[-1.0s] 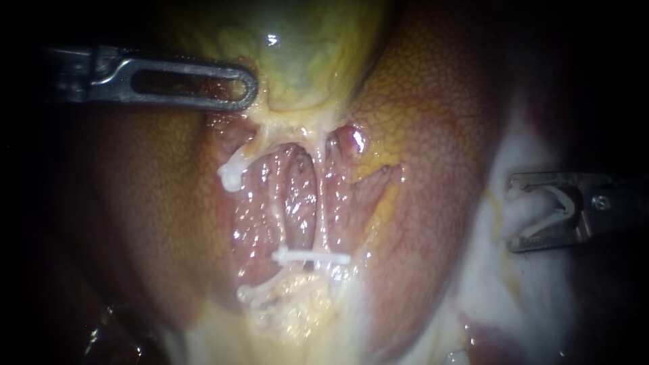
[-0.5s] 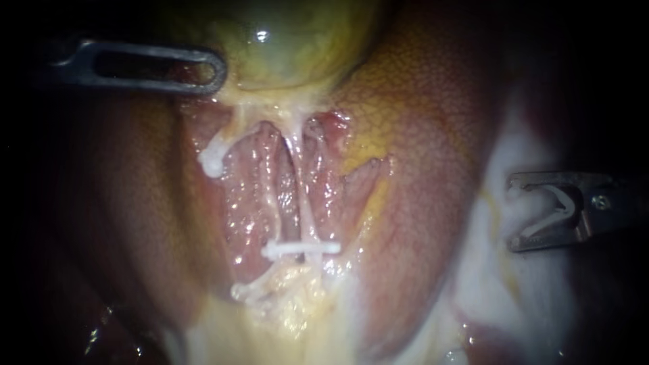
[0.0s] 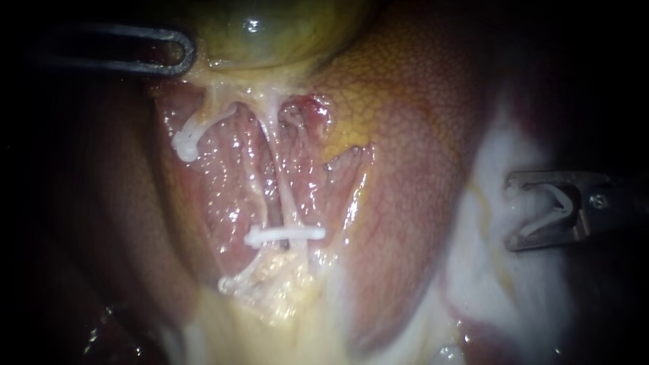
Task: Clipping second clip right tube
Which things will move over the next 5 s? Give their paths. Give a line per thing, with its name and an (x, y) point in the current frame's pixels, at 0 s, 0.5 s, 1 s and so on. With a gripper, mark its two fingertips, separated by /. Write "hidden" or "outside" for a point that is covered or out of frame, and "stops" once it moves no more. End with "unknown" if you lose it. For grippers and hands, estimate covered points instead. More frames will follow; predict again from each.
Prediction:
white surgical clip: (540, 212) (532, 207) (501, 210) (447, 212) (398, 208) (353, 203) (325, 200) (299, 212) (289, 231) (278, 242) (277, 238)
left gripper: (195, 54)/(193, 49) (194, 55)/(192, 50) (194, 55)/(192, 50) (196, 57)/(194, 52) (198, 58)/(196, 53) (199, 59)/(197, 54) (200, 60)/(198, 55) (202, 60)/(200, 55) (204, 60)/(202, 55) stops
right gripper: (506, 178)/(508, 246) (498, 173)/(500, 242) (463, 172)/(464, 247) (410, 175)/(411, 252) (362, 174)/(355, 249) (320, 174)/(308, 242) (295, 174)/(283, 233) (266, 191)/(263, 244) (250, 215)/(262, 270) (232, 233)/(248, 277) (229, 243)/(237, 260)

